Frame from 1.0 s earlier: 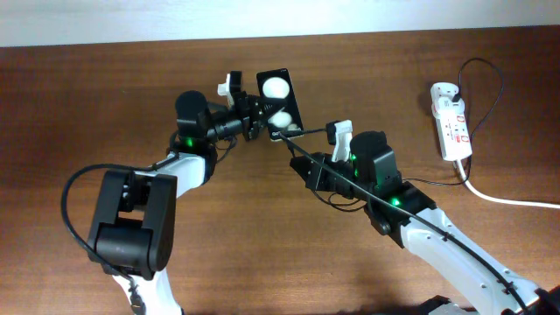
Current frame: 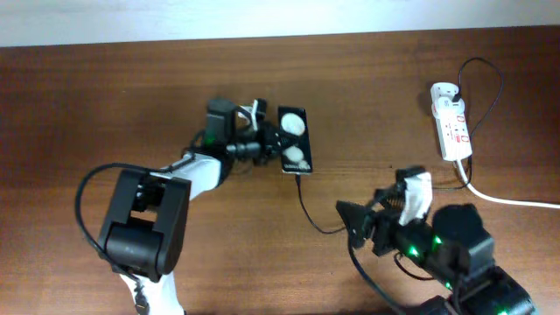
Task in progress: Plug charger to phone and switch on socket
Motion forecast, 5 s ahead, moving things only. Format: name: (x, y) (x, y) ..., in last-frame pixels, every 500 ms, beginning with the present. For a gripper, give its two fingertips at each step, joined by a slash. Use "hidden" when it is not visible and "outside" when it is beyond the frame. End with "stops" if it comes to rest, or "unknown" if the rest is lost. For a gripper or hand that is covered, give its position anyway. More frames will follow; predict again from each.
black smartphone: (295, 140) (284, 160) stops
black charger cable plug: (298, 179) (293, 196) stops
robot's left gripper: (297, 138)/(297, 138) (277, 164)/(294, 152) (241, 177)/(271, 158) (230, 171)/(265, 160) (231, 169)/(266, 158) (231, 168)/(266, 157) (231, 168)/(266, 157) (205, 150)/(248, 146) (163, 196)/(215, 206) (133, 228)/(189, 234) (124, 196)/(168, 187)
robot's right gripper: (337, 203)/(373, 192) (343, 210)/(381, 199) (361, 185)/(405, 186) (475, 125)/(475, 125) (469, 118)/(469, 118) (461, 115)/(461, 115) (457, 118)/(457, 118) (472, 118)/(472, 118) (416, 223)/(472, 209) stops

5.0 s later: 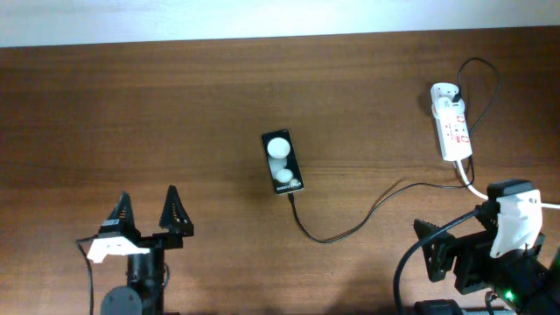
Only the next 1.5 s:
robot's left gripper: (124, 196)/(168, 187) (139, 207)/(178, 195) stops
robot's right gripper: (416, 223)/(472, 209) (416, 223)/(472, 209) (417, 204)/(475, 192) (376, 195)/(417, 183)

